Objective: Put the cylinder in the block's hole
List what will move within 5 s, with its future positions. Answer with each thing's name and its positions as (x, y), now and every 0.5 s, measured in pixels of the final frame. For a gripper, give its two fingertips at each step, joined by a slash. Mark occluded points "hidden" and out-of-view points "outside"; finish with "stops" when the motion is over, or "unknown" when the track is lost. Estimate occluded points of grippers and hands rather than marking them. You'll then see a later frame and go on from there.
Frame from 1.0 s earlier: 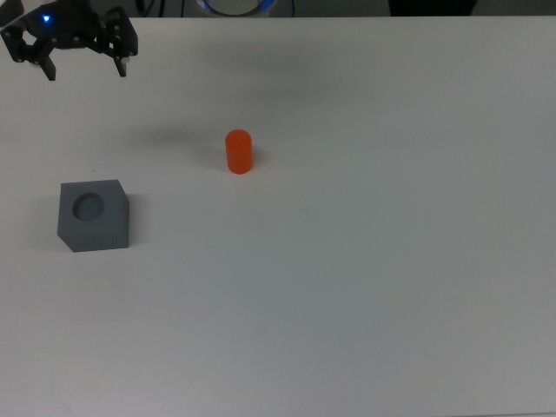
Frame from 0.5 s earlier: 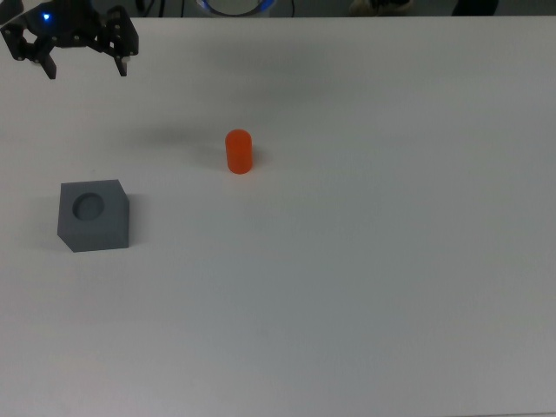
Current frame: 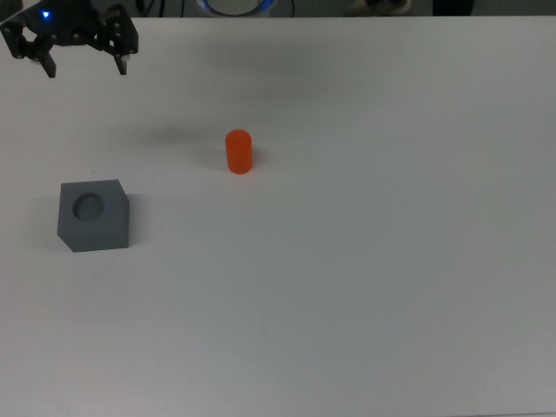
orange cylinder: (239, 151) (239, 151) (239, 151) (239, 151) (239, 151) (238, 155) (180, 156) (106, 170) (78, 183) (72, 186) (72, 187)
black two-finger gripper: (52, 76)/(123, 73) (96, 58)/(165, 51) (182, 95)/(240, 77) (203, 132)/(254, 112) (215, 152)/(256, 133) (222, 157)/(253, 142) (163, 154)/(197, 147) (85, 165)/(124, 163) (56, 177)/(94, 177) (50, 180)/(88, 181) (50, 181)/(88, 182)

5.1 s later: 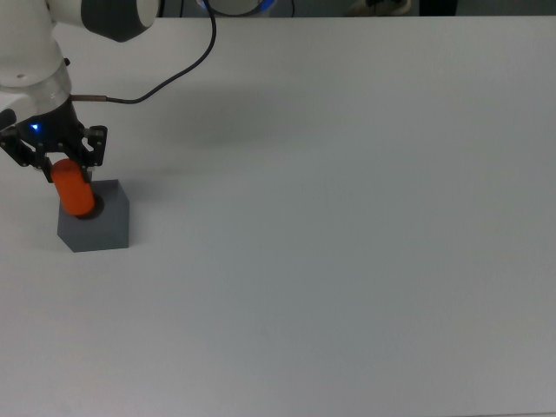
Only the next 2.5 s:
orange cylinder: (73, 187) (79, 189) (80, 194) stops
black two-finger gripper: (50, 182)/(89, 182) (57, 185)/(96, 184) (55, 186)/(103, 184) (47, 134)/(113, 132) (47, 112)/(117, 110) (48, 110)/(117, 107)

